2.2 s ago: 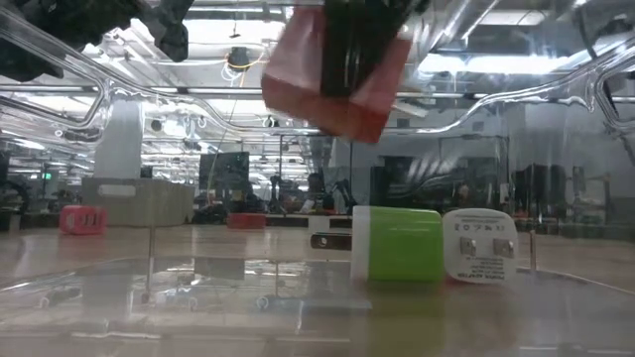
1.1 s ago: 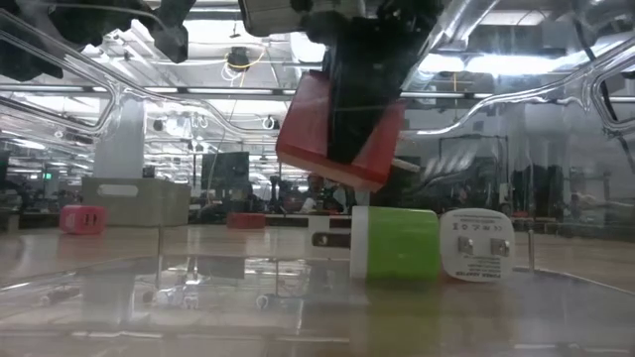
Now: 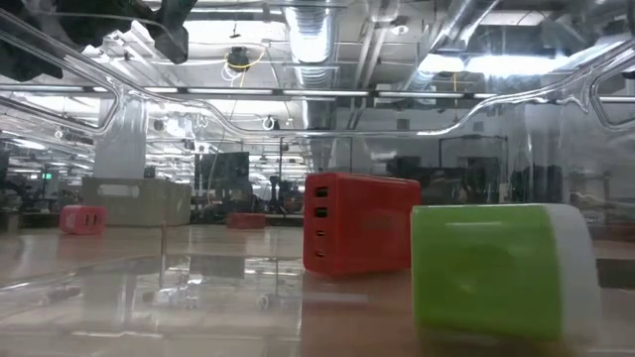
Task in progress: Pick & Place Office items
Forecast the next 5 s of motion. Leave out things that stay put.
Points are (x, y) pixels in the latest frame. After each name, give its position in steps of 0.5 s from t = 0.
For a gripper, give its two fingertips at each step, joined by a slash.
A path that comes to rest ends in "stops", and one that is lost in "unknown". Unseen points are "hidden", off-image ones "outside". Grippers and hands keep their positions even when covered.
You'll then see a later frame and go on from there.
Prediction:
red multi-port USB charger: (246, 221) (246, 221) (246, 221) (246, 221) (246, 221) (246, 221) (246, 221) (246, 221) (248, 204) (252, 161) (219, 81)
robot's left gripper: outside outside outside (247, 34)/outside (256, 91)/(271, 71) (262, 158)/(283, 150) (237, 200)/(256, 201) (235, 218)/(254, 221) (238, 219)/(250, 221) (245, 189)/(253, 188) (211, 101)/(203, 79)
robot's right gripper: outside/(408, 1) (410, 90)/(424, 93) (376, 102)/(387, 107) (381, 64)/(386, 75) outside outside outside outside outside outside outside

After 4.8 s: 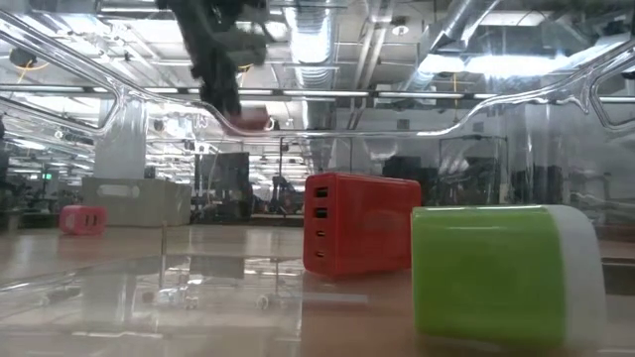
red multi-port USB charger: (245, 119) (180, 24) (211, 40) (200, 120) (188, 200) (182, 248) stops
robot's left gripper: (237, 125)/(237, 113) (187, 49)/outside (228, 86)/(178, 30) (220, 141)/(170, 105) (220, 137)/(163, 93) (251, 55)/outside outside (90, 163)/(61, 176) (94, 150)/(82, 164) (95, 166)/(57, 171) (110, 196)/(62, 199)

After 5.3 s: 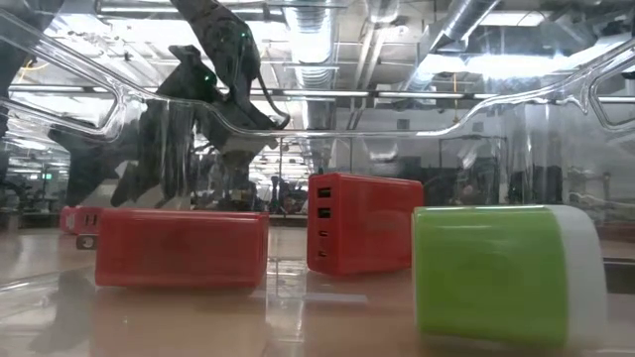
pink charger: (82, 220) (82, 220) (83, 220) (131, 183) (203, 74) (238, 5) (278, 20) (275, 28) (279, 37) (308, 50) (303, 58)
robot's left gripper: (112, 202)/(71, 203) (92, 224)/(46, 229) (78, 230)/(55, 233) (122, 208)/(105, 211) (226, 89)/(220, 79) outside outside (312, 105)/(283, 52) (314, 61)/outside (346, 113)/(329, 76) (344, 117)/(326, 73)

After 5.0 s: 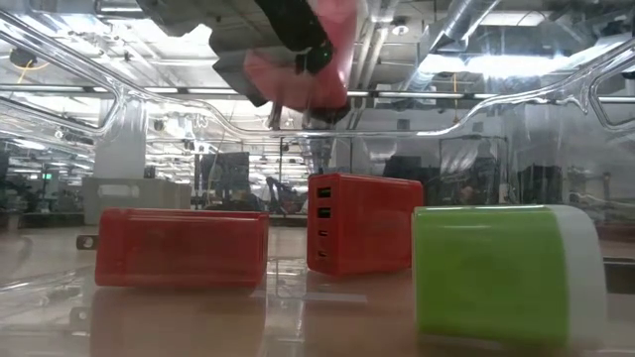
red multi-port USB charger: (182, 248) (174, 248) (167, 247) (160, 247) stops
green and white charger: (509, 276) (531, 277) (553, 278) (574, 280) stops
pink charger: (303, 58) (348, 123) (393, 189) (438, 255) stops
robot's left gripper: (344, 117)/(326, 73) (355, 104)/(321, 23) outside outside (302, 125)/(317, 115) (311, 158)/(321, 153) (310, 188)/(327, 182) (315, 209)/(329, 211) (314, 223)/(327, 227) (316, 224)/(322, 225) (323, 149)/(327, 144)

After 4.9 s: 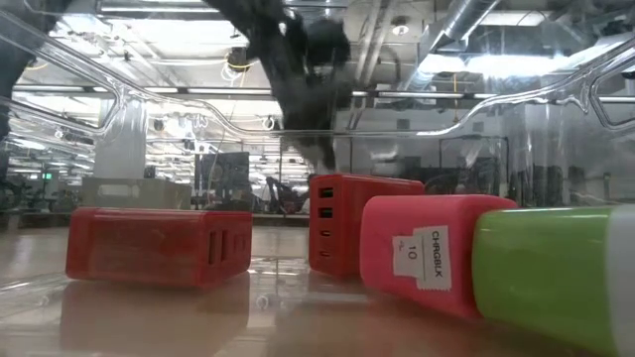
red multi-port USB charger: (160, 247) (160, 247) (160, 247) (160, 247) (174, 243) (171, 244) (171, 245) (171, 245) (168, 245) (158, 248) (147, 250)
green and white charger: (574, 280) (574, 280) (574, 280) (574, 280) (545, 276) (543, 277) (542, 277) (541, 277) (545, 277) (564, 280) (584, 283)
pink charger: (438, 255) (438, 255) (438, 255) (438, 255) (422, 251) (422, 251) (422, 251) (422, 251) (424, 251) (434, 253) (444, 255)
white and black charger: (325, 173) (252, 146) (240, 30) (247, 50) (257, 121) (243, 181) (272, 232) (274, 233) (273, 233) (267, 234) (262, 235)
robot's left gripper: (327, 168)/(332, 165) (256, 154)/(256, 147) outside (258, 37)/outside (271, 149)/(262, 132) (271, 116)/(242, 52) (288, 44)/(288, 34) (244, 148)/(244, 148) (221, 141)/(221, 141) (206, 129)/(206, 129) (242, 146)/(242, 146)

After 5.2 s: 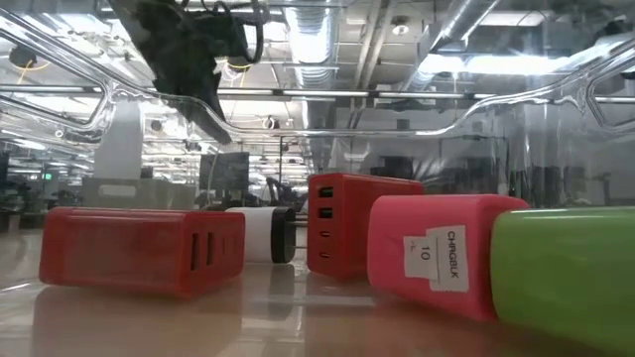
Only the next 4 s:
robot's left gripper: (229, 143)/(230, 143) (126, 164)/(117, 154) (9, 167)/outside outside outside (190, 150)/(198, 147) (215, 123)/(227, 122) (177, 164)/(190, 169) (154, 163)/(168, 168)

